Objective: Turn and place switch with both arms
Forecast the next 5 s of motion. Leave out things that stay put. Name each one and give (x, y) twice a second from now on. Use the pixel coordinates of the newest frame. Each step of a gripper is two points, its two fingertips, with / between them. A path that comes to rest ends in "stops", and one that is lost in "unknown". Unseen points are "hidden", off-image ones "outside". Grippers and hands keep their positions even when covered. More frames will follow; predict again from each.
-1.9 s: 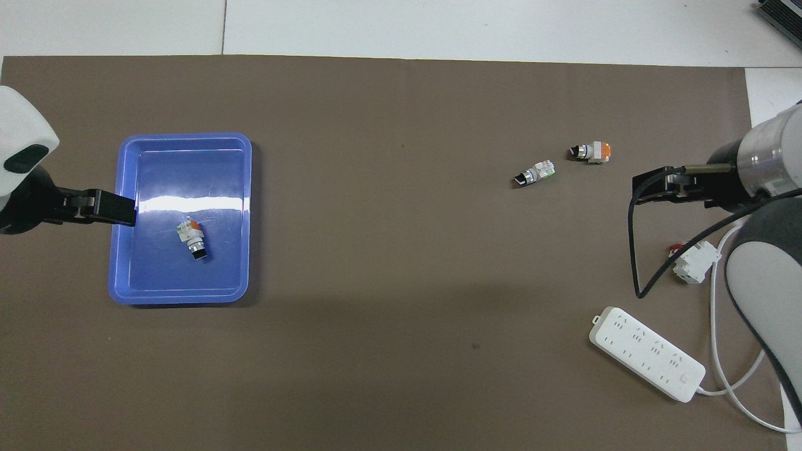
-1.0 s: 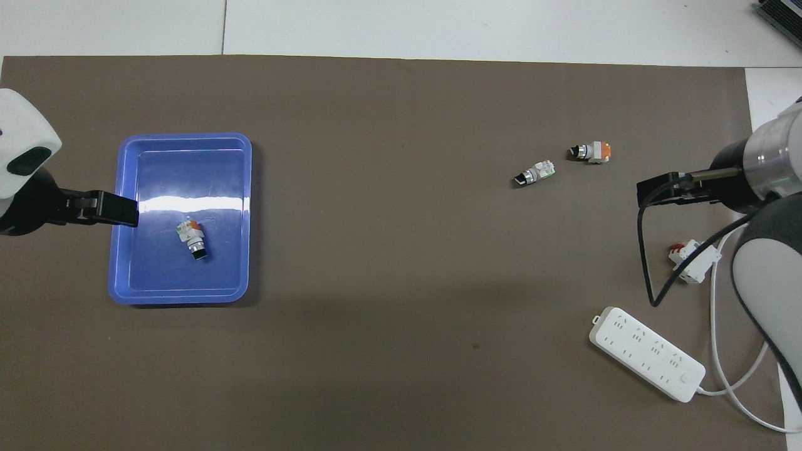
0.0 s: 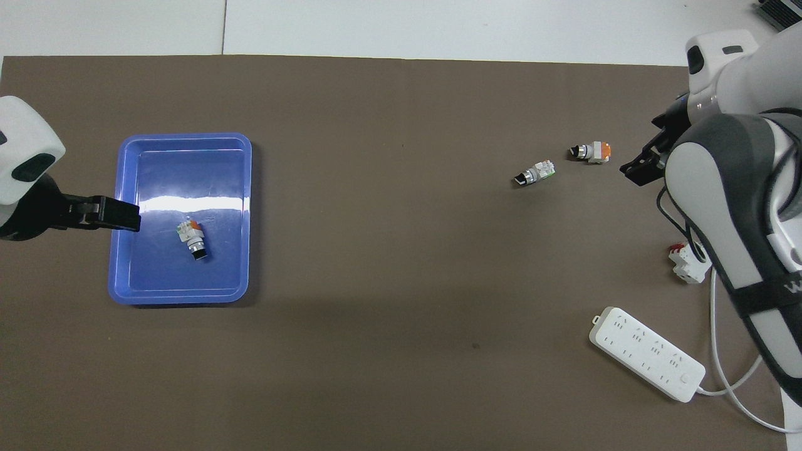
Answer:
white and orange switch with black knob: (590, 152) (590, 152) (590, 152) (590, 152) (590, 152) (590, 152) (590, 152) (586, 156) (565, 150) (534, 147) (464, 153)
robot's left gripper: (133, 222)/(64, 221) (133, 223)/(64, 221) (138, 226)/(70, 225) (138, 226)/(71, 225) (138, 226)/(71, 225) (138, 226)/(71, 225) (139, 226)/(71, 225) (142, 228)/(75, 227) (162, 228)/(103, 229) (208, 217)/(168, 226) (292, 206)/(270, 219)
robot's right gripper: (657, 125)/(627, 169) (632, 117)/(623, 163) (604, 119)/(606, 161) (604, 120)/(608, 161) (592, 129)/(596, 167) (595, 138)/(597, 173) (594, 145)/(595, 175) (591, 150)/(591, 169) (573, 144)/(573, 163) (537, 137)/(539, 159) (462, 147)/(465, 171)

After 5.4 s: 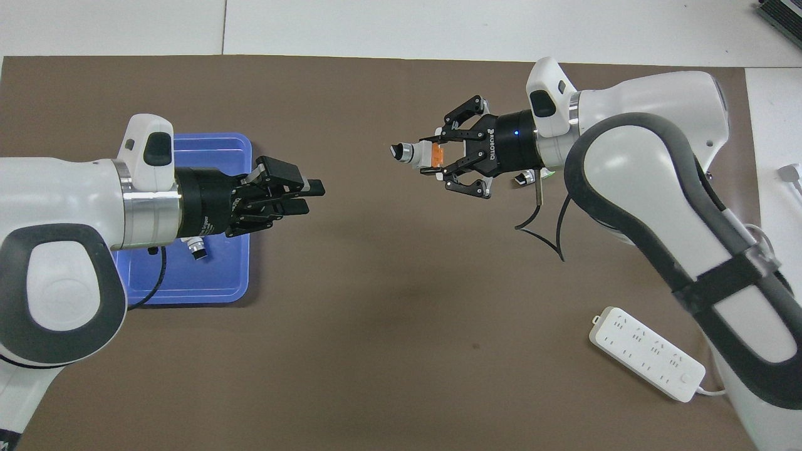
white and orange switch with black knob: (419, 154) (393, 157) (378, 167) (376, 172) (376, 172) (376, 171) (377, 170) (378, 170) (381, 170) stops
robot's left gripper: (318, 185)/(304, 203) (330, 164)/(321, 183) (352, 147)/(346, 164) (354, 159)/(345, 173) (351, 159)/(340, 171) (353, 152)/(343, 164) (352, 152)/(348, 157) (353, 153)/(350, 157) (354, 154)/(352, 160) (354, 158)/(354, 164) (355, 160)/(356, 165)
robot's right gripper: (424, 144)/(424, 170) (398, 143)/(395, 169) (380, 159)/(377, 185) (380, 163)/(378, 189) (380, 162)/(378, 188) (381, 160)/(379, 187) (382, 160)/(379, 187) (383, 161)/(380, 187) (386, 159)/(383, 186) stops

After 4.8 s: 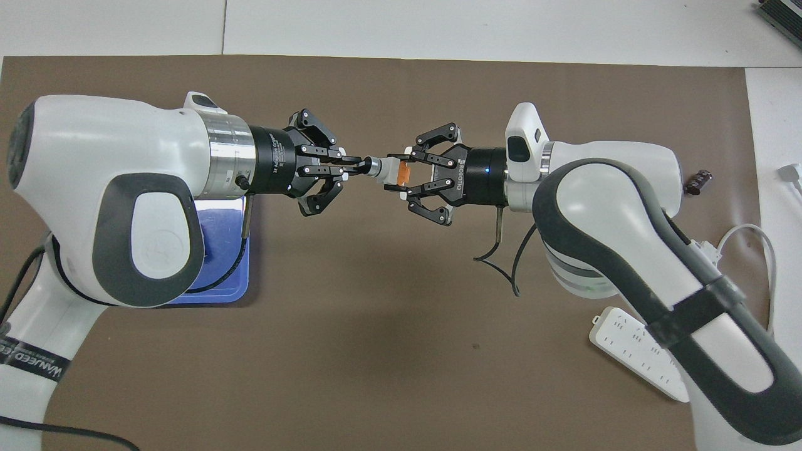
white and orange switch with black knob: (385, 169) (385, 166) (385, 165) (383, 159) (374, 154) (355, 171) (318, 206) (241, 218) (181, 211) (151, 212) (147, 219)
robot's left gripper: (355, 161)/(356, 167) (354, 158)/(356, 164) (355, 157)/(356, 162) (354, 155)/(356, 161) (345, 146)/(347, 151) (336, 153)/(337, 159) (305, 190)/(302, 195) (231, 196)/(227, 199) (167, 190)/(162, 191) (134, 192)/(129, 193) (130, 203)/(120, 203)
robot's right gripper: (390, 159)/(387, 186) (391, 157)/(387, 183) (391, 155)/(388, 181) (391, 154)/(387, 181) (396, 142)/(388, 201) (406, 140)/(400, 199) (451, 128)/(443, 189) (541, 114)/(512, 169) (556, 118)/(517, 166) (633, 117)/(579, 150) (726, 140)/(665, 148)

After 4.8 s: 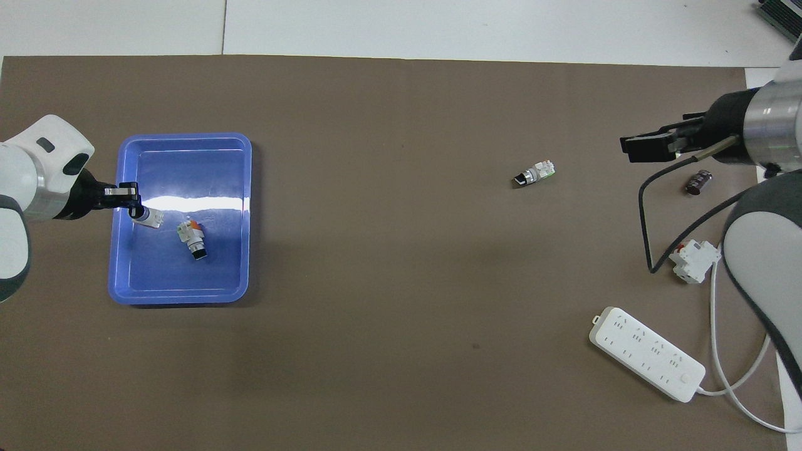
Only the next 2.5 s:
robot's left gripper: (135, 200)/(129, 200) (122, 205)/(101, 205) (105, 203)/(83, 204) (107, 197)/(45, 198) (110, 184)/(39, 185) (111, 179)/(40, 180)
robot's right gripper: (686, 122)/(628, 143) (735, 166)/(669, 163) (754, 205)/(686, 195) (759, 216)/(692, 204) (740, 211)/(673, 202) (738, 206)/(672, 202)

